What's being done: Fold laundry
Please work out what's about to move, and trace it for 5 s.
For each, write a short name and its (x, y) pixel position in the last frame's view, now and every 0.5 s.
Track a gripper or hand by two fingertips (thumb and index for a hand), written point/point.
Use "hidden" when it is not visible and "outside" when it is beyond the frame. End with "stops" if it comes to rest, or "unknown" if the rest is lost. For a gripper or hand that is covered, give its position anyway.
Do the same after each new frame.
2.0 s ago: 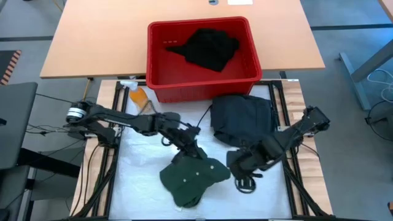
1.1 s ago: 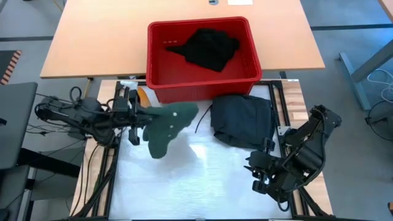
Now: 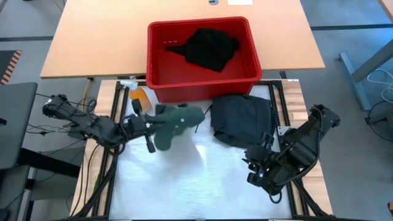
green buttoned shirt: (176, 123) (177, 141) (183, 146) (186, 147) (186, 147) (186, 147) (186, 147) (187, 147) stops
robot's left gripper: (169, 118)/(169, 118) (188, 142)/(188, 142) (203, 157)/(203, 157) (204, 161)/(204, 161) (203, 158)/(203, 158) (204, 157)/(204, 157) (204, 155)/(204, 155) (204, 155)/(204, 155) (203, 153)/(204, 157) (192, 154)/(192, 163) (193, 151)/(193, 161)
robot's right gripper: (243, 158)/(245, 151) (244, 165)/(247, 159) (221, 172)/(226, 171) (216, 167)/(218, 170) (216, 174)/(219, 166) (218, 166)/(220, 155) (216, 163)/(218, 152) (210, 164)/(212, 154) (215, 159)/(215, 158) (216, 155)/(216, 154) (216, 155)/(216, 154)

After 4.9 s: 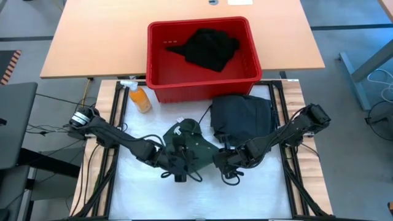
robot's left gripper: (194, 153)/(194, 163) (192, 145)/(194, 158) (195, 153)/(196, 168) (202, 150)/(205, 164) (201, 151)/(204, 163) (201, 156)/(201, 157) (200, 153)/(200, 153) (199, 147)/(199, 147) stops
robot's right gripper: (216, 155)/(216, 154) (216, 155)/(216, 154) (216, 155)/(216, 155) (215, 154)/(215, 153) (213, 154)/(213, 153) (216, 157)/(216, 152) (225, 163)/(230, 152) (214, 164)/(218, 165) (213, 148)/(212, 154) (209, 144)/(209, 151) (209, 150)/(209, 158)

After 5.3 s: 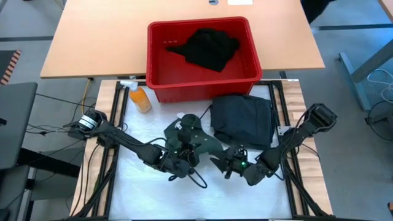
green buttoned shirt: (190, 139) (191, 138) (196, 125) (201, 109) (214, 108) (229, 112) (240, 114) (240, 116) stops
robot's left gripper: (201, 145)/(201, 145) (200, 146)/(201, 146) (189, 116)/(190, 116) (200, 100)/(200, 100) (242, 97)/(242, 97) (256, 109)/(256, 109) (261, 121)/(263, 126) (251, 125)/(253, 133) (232, 120)/(234, 128) (224, 123)/(226, 130) (232, 120)/(233, 127)
robot's right gripper: (211, 149)/(211, 156) (215, 164)/(215, 156) (237, 152)/(236, 145) (249, 144)/(247, 138) (262, 135)/(256, 129) (276, 135)/(267, 127) (270, 133)/(264, 125) (266, 138)/(263, 130) (258, 135)/(261, 128) (264, 137)/(266, 135) (264, 141)/(265, 141)

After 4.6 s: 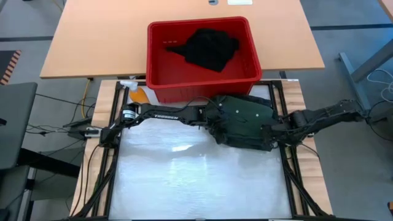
black garment: (208, 49) (208, 49) (208, 49) (208, 49) (208, 49) (200, 44) (193, 45) (251, 152) (216, 170) (214, 183) (213, 196)
human hand: outside outside outside (221, 187)/(242, 170) (217, 177)/(234, 160) outside outside outside outside outside outside
robot's left gripper: (223, 124)/(226, 131) (232, 116)/(233, 124) (198, 92)/(199, 102) (169, 89)/(171, 98) (160, 79)/(165, 86) (158, 78)/(164, 83) (166, 88)/(169, 95) (172, 108)/(172, 117) (181, 139)/(181, 146) (178, 150)/(179, 157) (178, 168)/(178, 176)
robot's right gripper: (265, 136)/(266, 135) (263, 140)/(263, 140) (235, 96)/(236, 95) (210, 53)/(213, 51) (205, 45)/(213, 38) (200, 32)/(201, 31) (210, 15)/(210, 14) (239, 104)/(239, 103) (239, 171)/(237, 170) (222, 172)/(222, 171) (235, 195)/(235, 195)

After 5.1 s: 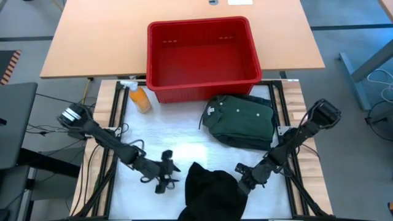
black garment: (213, 196) (213, 196) (213, 196) (216, 185) (201, 151) (201, 157) (200, 164) (196, 167) (196, 167) (179, 163) (182, 137)
robot's left gripper: (181, 172)/(179, 180) (194, 173)/(190, 181) (198, 173)/(198, 174) (199, 146)/(199, 146) (167, 111)/(167, 111) (165, 112)/(165, 112) (162, 132)/(162, 132) (150, 148)/(150, 148) (148, 146)/(148, 146) (130, 132)/(130, 133) (116, 104)/(116, 104)
robot's right gripper: (234, 195)/(234, 195) (232, 196)/(233, 196) (231, 194)/(231, 194) (231, 173)/(231, 173) (229, 156)/(228, 154) (240, 172)/(239, 168) (250, 185)/(251, 181) (235, 165)/(238, 161) (224, 161)/(228, 157) (219, 159)/(219, 159) (244, 136)/(244, 136)

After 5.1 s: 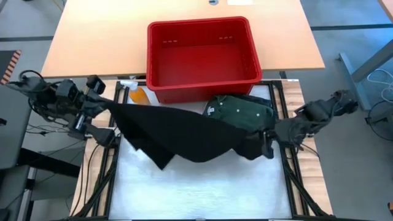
black garment: (183, 132) (193, 161) (204, 179) (204, 179) (204, 179) (204, 179) (206, 179) (205, 147) stops
robot's left gripper: (116, 104)/(116, 104) (139, 156)/(139, 156) (134, 184)/(134, 184) (134, 181)/(134, 181) (136, 179)/(136, 179) (138, 178)/(138, 178) (138, 178)/(138, 178) (135, 180)/(135, 180) (136, 180)/(136, 180) (137, 177)/(137, 177) (140, 178)/(140, 178)
robot's right gripper: (245, 136)/(245, 136) (241, 193)/(241, 193) (250, 219)/(250, 216) (264, 211)/(264, 204) (250, 203)/(251, 195) (237, 198)/(238, 193) (231, 164)/(231, 164) (242, 120)/(245, 117) (237, 154)/(241, 145) (257, 187)/(260, 178) (257, 187)/(259, 181)

